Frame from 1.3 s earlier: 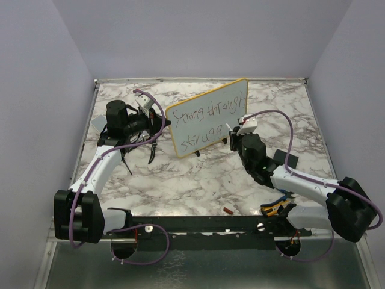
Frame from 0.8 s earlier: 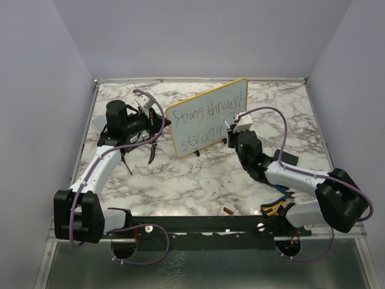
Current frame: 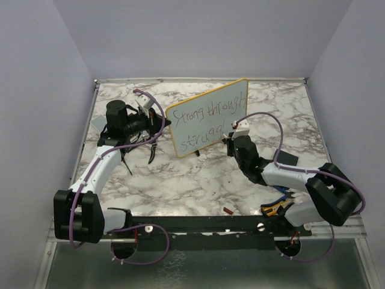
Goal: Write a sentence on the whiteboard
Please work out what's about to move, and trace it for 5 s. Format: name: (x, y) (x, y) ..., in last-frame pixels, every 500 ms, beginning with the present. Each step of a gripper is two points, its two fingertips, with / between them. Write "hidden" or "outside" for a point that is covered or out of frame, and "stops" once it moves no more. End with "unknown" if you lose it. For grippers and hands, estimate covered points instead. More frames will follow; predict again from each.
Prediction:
white marker pen: (232, 141) (232, 139) (233, 136) (233, 133) (235, 132) (236, 132) (237, 131) (235, 134) (236, 136) (239, 133) (243, 130)
robot's right gripper: (228, 139)/(229, 139) (229, 138)/(230, 138) (229, 136)/(230, 136) (230, 132)/(231, 132) (233, 132)/(234, 132) (234, 132)/(235, 132) (234, 129)/(235, 129) (231, 130)/(232, 130) (232, 138)/(233, 138) (236, 132)/(237, 132) (242, 127)/(243, 127)

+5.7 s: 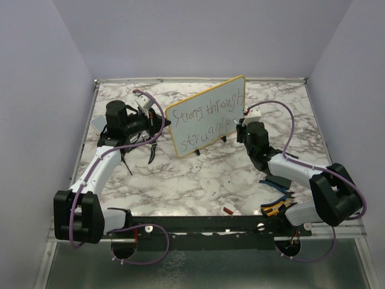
white marker pen: (241, 129) (242, 130) (242, 131) (243, 132) (243, 134) (242, 134) (242, 134) (243, 133) (249, 131) (254, 134) (247, 145)
robot's left gripper: (170, 121)/(170, 121) (170, 121)/(170, 121) (170, 121)/(170, 121) (170, 121)/(170, 121) (170, 121)/(170, 121) (170, 121)/(170, 121) (170, 121)/(170, 121) (170, 121)/(170, 121) (169, 119)/(170, 121) (163, 116)/(172, 124) (146, 115)/(164, 128)
robot's right gripper: (237, 126)/(238, 126) (238, 129)/(239, 129) (239, 131)/(240, 131) (236, 133)/(237, 132) (241, 132)/(243, 132) (241, 132)/(242, 132) (241, 132)/(241, 132) (240, 132)/(241, 132) (251, 128)/(252, 128) (253, 130)/(254, 130) (240, 141)/(241, 140)

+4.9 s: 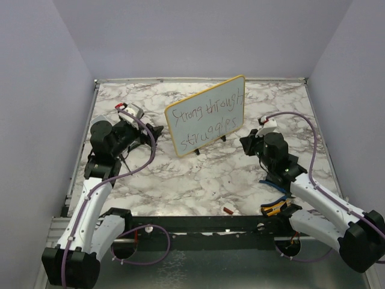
white marker pen: (248, 143) (242, 153) (247, 156) (249, 154) (251, 153) (251, 153) (251, 153) (251, 153) (250, 154) (240, 152) (229, 157)
red marker cap: (228, 211) (228, 211) (228, 211) (228, 211) hidden hidden hidden hidden hidden (203, 157) (203, 165)
robot's left gripper: (145, 114)/(163, 126) (180, 136)/(192, 152) (212, 181)/(219, 200) (223, 188)/(228, 207) (227, 199)/(230, 217) (227, 204)/(229, 213) (224, 196)/(225, 200) (223, 196)/(224, 200) (220, 190)/(220, 190) (204, 151)/(204, 151) (202, 172)/(202, 172)
robot's right gripper: (242, 138)/(243, 138) (237, 152)/(237, 151) (240, 153)/(241, 153) (245, 151)/(246, 151) (247, 150)/(248, 150) (248, 150)/(249, 150) (249, 150)/(250, 150) (249, 151)/(249, 151) (247, 152)/(248, 152) (237, 146)/(238, 146) (223, 157)/(224, 156)

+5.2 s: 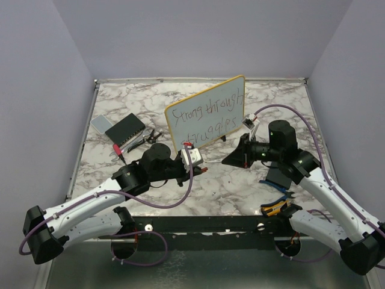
white marker pen: (225, 161) (225, 165) (224, 168) (223, 169) (223, 169) (222, 170) (222, 171) (221, 173) (220, 173) (219, 174) (216, 176)
red marker cap: (203, 170) (201, 172) (200, 174) (200, 175) (200, 175) (200, 175) (201, 177) (202, 179) (203, 179) (202, 179) (200, 181)
robot's left gripper: (202, 171)/(202, 171) (199, 174)/(199, 174) (198, 175)/(198, 175) (199, 176)/(199, 176) (199, 176)/(199, 176) (199, 176)/(199, 176) (199, 180)/(199, 180) (201, 179)/(201, 179) (203, 179)/(203, 179) (201, 180)/(201, 180) (199, 181)/(199, 181)
robot's right gripper: (223, 161)/(224, 160) (224, 164)/(225, 163) (224, 167)/(224, 166) (223, 168)/(224, 167) (223, 168)/(224, 168) (223, 170)/(223, 169) (221, 172)/(221, 172) (219, 173)/(220, 173) (218, 174)/(218, 174) (216, 175)/(216, 175) (212, 177)/(212, 177)

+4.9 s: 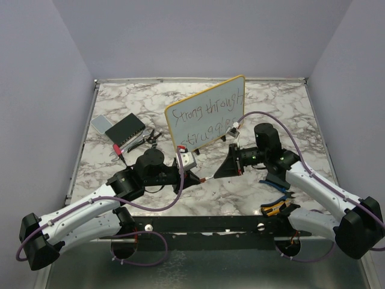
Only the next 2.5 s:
red marker cap: (201, 181) (194, 184) (203, 172) (206, 177) (203, 180) (203, 180)
robot's left gripper: (200, 180)/(200, 180) (198, 180)/(198, 180) (193, 157)/(202, 174) (167, 137)/(183, 147) (135, 128)/(156, 129) (111, 131)/(134, 124)
robot's right gripper: (214, 176)/(214, 176) (209, 178)/(209, 178) (214, 169)/(214, 169) (214, 174)/(220, 173) (227, 156)/(245, 158) (262, 128)/(284, 134)

